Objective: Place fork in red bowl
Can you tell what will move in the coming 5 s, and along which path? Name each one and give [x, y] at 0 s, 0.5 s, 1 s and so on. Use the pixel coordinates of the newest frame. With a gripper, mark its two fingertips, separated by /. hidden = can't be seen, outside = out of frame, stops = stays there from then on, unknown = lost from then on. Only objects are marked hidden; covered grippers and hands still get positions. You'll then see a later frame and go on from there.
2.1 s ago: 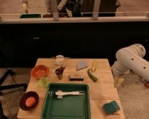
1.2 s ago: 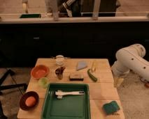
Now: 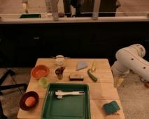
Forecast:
robot's right gripper: [115, 87]/[111, 70] [115, 86]/[111, 70] [107, 77]/[104, 61] [99, 69]/[98, 55] [95, 66]/[95, 52] [95, 67]/[95, 52] [88, 65]/[86, 51] [80, 63]/[78, 49] [75, 61]/[73, 48] [75, 61]/[73, 47] [70, 61]/[69, 48]

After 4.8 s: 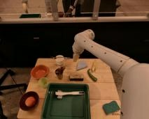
robot's right gripper: [74, 61]/[72, 48] [66, 61]/[65, 48] [63, 61]/[61, 48] [61, 59]/[60, 51] [60, 61]/[58, 51] [59, 61]/[57, 52] [59, 60]/[58, 54] [59, 60]/[58, 54] [60, 61]/[58, 54] [60, 61]/[58, 55] [60, 62]/[58, 56]

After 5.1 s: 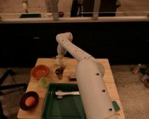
metal fork: [61, 58] [61, 58] [60, 57] [58, 56] [52, 58] [47, 59] [44, 62] [43, 64] [42, 65] [41, 66] [41, 68]
robot's right gripper: [60, 61]/[59, 56] [60, 59]/[60, 58] [59, 58]/[59, 57] [57, 56]/[57, 55] [52, 57]/[52, 56] [45, 60]/[45, 60] [42, 63]/[42, 62] [41, 65]/[41, 64] [40, 66]/[40, 65] [41, 68]/[40, 68] [40, 69]/[40, 68]

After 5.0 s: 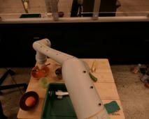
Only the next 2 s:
robot's right gripper: [40, 69]/[40, 68] [39, 70]/[38, 70] [40, 72]/[37, 69] [43, 74]/[35, 66] [43, 74]/[35, 66]

